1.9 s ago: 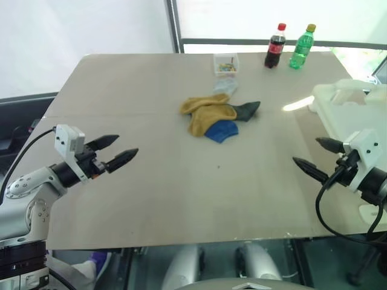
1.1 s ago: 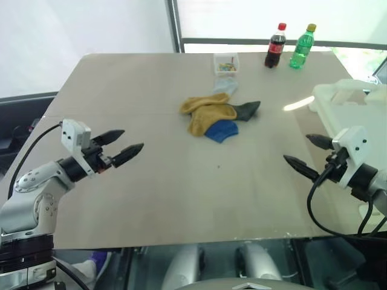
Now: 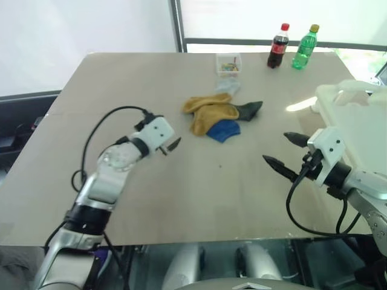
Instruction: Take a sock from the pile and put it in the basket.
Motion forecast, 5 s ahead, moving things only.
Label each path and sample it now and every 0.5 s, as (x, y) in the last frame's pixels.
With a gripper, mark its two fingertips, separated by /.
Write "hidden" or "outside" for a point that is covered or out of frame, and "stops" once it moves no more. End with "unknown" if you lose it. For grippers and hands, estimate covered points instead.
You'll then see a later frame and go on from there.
mustard yellow sock: (210, 117) (210, 117) (210, 117) (204, 128) (208, 128) (208, 128) (207, 128) (202, 132) (192, 142) (189, 149) (216, 129)
blue sock: (218, 127) (218, 127) (218, 127) (212, 139) (214, 140) (214, 139) (214, 139) (211, 143) (206, 151) (204, 157) (230, 140)
left gripper: (162, 123)/(181, 137) (189, 120)/(206, 137) (193, 127)/(199, 132) (185, 140)/(188, 143) (191, 134)/(194, 137) (189, 132)/(192, 135) (184, 130)/(190, 137) (182, 140)/(186, 143) (174, 157)/(177, 160) (173, 167)/(175, 169) (206, 139)/(208, 141)
right gripper: (262, 155)/(283, 134) (261, 155)/(283, 134) (261, 155)/(283, 134) (260, 156)/(283, 135) (259, 156)/(281, 135) (257, 157)/(279, 136) (256, 158)/(278, 137) stops

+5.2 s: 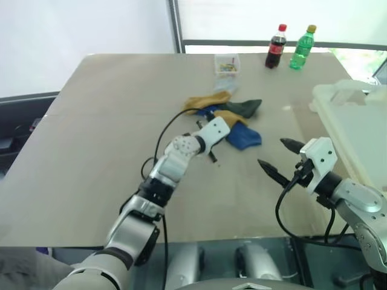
mustard yellow sock: (227, 121) (204, 127) (182, 143) (168, 165) (175, 170) (197, 160) (219, 142) (244, 146) (283, 148) (246, 172) (238, 174)
blue sock: (240, 134) (226, 134) (213, 139) (205, 145) (207, 146) (212, 143) (219, 132) (226, 131) stops
left gripper: (220, 127)/(222, 130) (194, 138)/(196, 140) (170, 162)/(172, 165) (154, 188)/(154, 191) (161, 192)/(161, 195) (189, 178)/(189, 181) (209, 153)/(209, 156) (232, 154)/(233, 157) (260, 144)/(260, 147) (220, 174)/(220, 176) (209, 179)/(210, 182)
right gripper: (258, 159)/(280, 140) (257, 159)/(279, 139) (257, 159)/(278, 139) (255, 159)/(277, 139) (257, 160)/(278, 139) (258, 160)/(279, 139) (259, 160)/(281, 140) (264, 153)/(289, 133) (279, 139)/(308, 121) (265, 166)/(288, 149) (259, 178)/(275, 155)

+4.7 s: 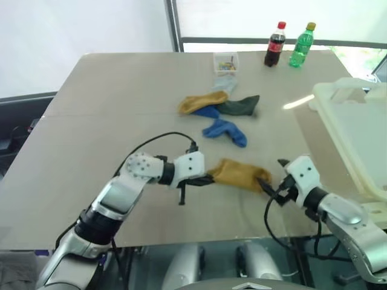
mustard yellow sock: (239, 175) (236, 174) (235, 176) (234, 177) (234, 177) (234, 177) (236, 177) (236, 169) (220, 157) (196, 147) (219, 160)
left gripper: (214, 178)/(215, 181) (206, 181)/(207, 183) (216, 173)/(216, 175) (218, 156)/(220, 163) (193, 165)/(199, 179) (199, 171)/(205, 182) (206, 176)/(209, 182) (212, 164)/(212, 166) (201, 145)/(201, 148) (181, 135)/(181, 137) (222, 150)/(222, 152)
right gripper: (257, 178)/(278, 160) (260, 179)/(273, 152) (258, 178)/(265, 165) (256, 173)/(259, 167) (232, 187)/(234, 173) (241, 189)/(251, 165) (245, 191)/(258, 162) (249, 185)/(265, 158) (257, 179)/(276, 155) (265, 178)/(286, 155) (270, 180)/(293, 157)

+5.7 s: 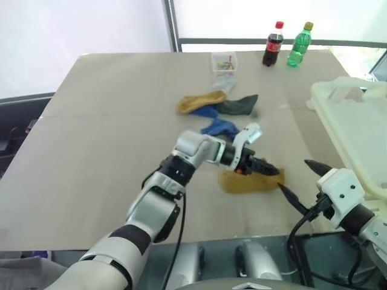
mustard yellow sock: (252, 179) (253, 179) (256, 180) (259, 175) (256, 173) stops
mustard yellow sock: (202, 102) (202, 102) (202, 102) (202, 102) (202, 102) (202, 102) (202, 102) (201, 101) (195, 108) (172, 152) (175, 165)
blue sock: (226, 131) (227, 131) (230, 131) (230, 131) (233, 125) (228, 124) stops
left gripper: (279, 171)/(279, 173) (257, 166)/(258, 170) (236, 176)/(238, 181) (235, 144)/(243, 160) (234, 123)/(247, 137) (206, 116)/(223, 129) (184, 107)/(200, 121) (181, 107)/(190, 115) (174, 118)/(177, 121) (154, 169)/(156, 171) (150, 162)/(158, 168)
right gripper: (278, 183)/(304, 161) (271, 186)/(289, 172) (268, 188)/(275, 184) (265, 174)/(279, 164) (266, 159)/(283, 147) (254, 154)/(279, 134) (243, 151)/(265, 126) (242, 149)/(264, 123) (243, 149)/(265, 124) (241, 152)/(261, 128) (238, 157)/(257, 132)

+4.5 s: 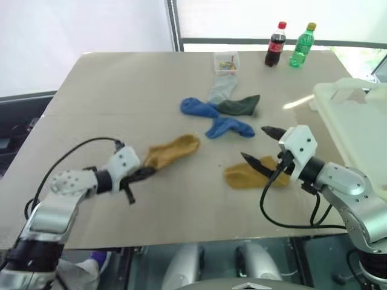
mustard yellow sock: (172, 152) (175, 165) (176, 168) (183, 165) (153, 162) (179, 179) (152, 170) (183, 159) (216, 158) stops
left gripper: (154, 169)/(156, 171) (150, 162)/(158, 168) (150, 167)/(160, 174) (168, 168)/(169, 170) (151, 151)/(151, 153) (179, 170)/(179, 172) (150, 160)/(150, 163) (193, 154)/(193, 156) (226, 149)/(226, 152) (200, 146)/(202, 148) (198, 147)/(199, 149)
right gripper: (241, 152)/(261, 128) (238, 157)/(257, 132) (240, 160)/(259, 135) (241, 160)/(260, 134) (246, 156)/(266, 132) (252, 161)/(275, 138) (252, 160)/(275, 137) (254, 163)/(278, 141) (250, 161)/(273, 138) (226, 167)/(245, 147) (231, 163)/(241, 153)

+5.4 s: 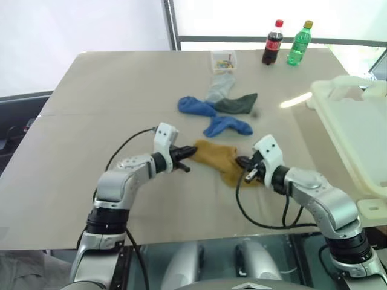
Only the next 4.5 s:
mustard yellow sock: (215, 156) (215, 156) (227, 160) (244, 167) (250, 169) (252, 169) (253, 169) (255, 167) (257, 171) (253, 173)
left gripper: (196, 147)/(197, 150) (191, 146)/(203, 152) (206, 153)/(211, 157) (227, 163)/(228, 165) (229, 174)/(229, 176) (228, 174)/(229, 177) (230, 173)/(231, 175) (233, 170)/(233, 173) (235, 175)/(236, 178) (219, 169)/(229, 176)
right gripper: (235, 160)/(238, 158) (232, 161)/(239, 155) (245, 161)/(248, 159) (264, 163)/(266, 161) (274, 161)/(276, 159) (277, 162)/(278, 159) (276, 162)/(278, 160) (278, 158)/(280, 155) (279, 169)/(281, 166) (279, 175)/(291, 162)

